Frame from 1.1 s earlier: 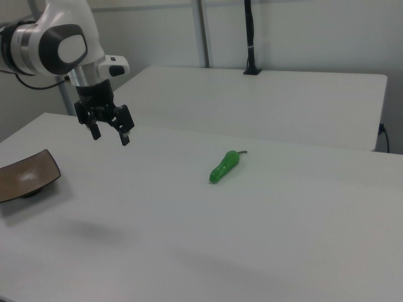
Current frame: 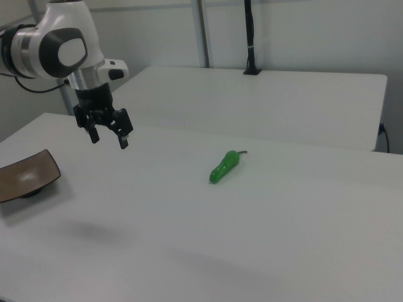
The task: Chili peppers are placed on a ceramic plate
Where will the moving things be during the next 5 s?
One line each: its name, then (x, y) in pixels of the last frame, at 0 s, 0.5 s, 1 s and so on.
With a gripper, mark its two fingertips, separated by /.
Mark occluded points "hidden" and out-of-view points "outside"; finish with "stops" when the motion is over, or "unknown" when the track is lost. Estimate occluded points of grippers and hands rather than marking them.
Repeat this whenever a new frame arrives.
green chili pepper: (225, 166) (225, 166) (225, 166) (225, 166) (225, 166) (225, 166) (225, 166) (214, 161) (198, 152) (181, 143) (137, 136)
gripper: (124, 147)/(98, 142) (124, 147)/(98, 142) (134, 134)/(108, 130) (174, 137)/(150, 133) (208, 148)/(184, 142) (237, 155)/(215, 147) (241, 165)/(221, 154) (233, 165)/(223, 159) (232, 160)/(224, 155) (192, 147)/(184, 143) (148, 139)/(141, 135)

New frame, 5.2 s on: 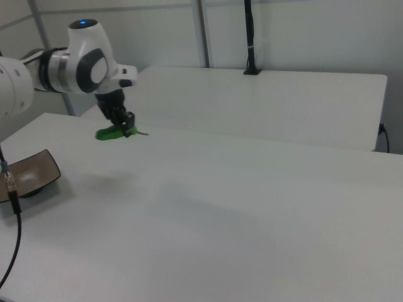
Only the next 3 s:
green chili pepper: (117, 132) (80, 138) (42, 144) (18, 152) (17, 165) (16, 177) (16, 182)
gripper: (128, 136)/(120, 132) (78, 137)/(70, 132) (44, 141)/(36, 136) (26, 157)/(16, 152) (35, 154)/(14, 145) (47, 156)/(21, 155) (83, 149)/(56, 151)

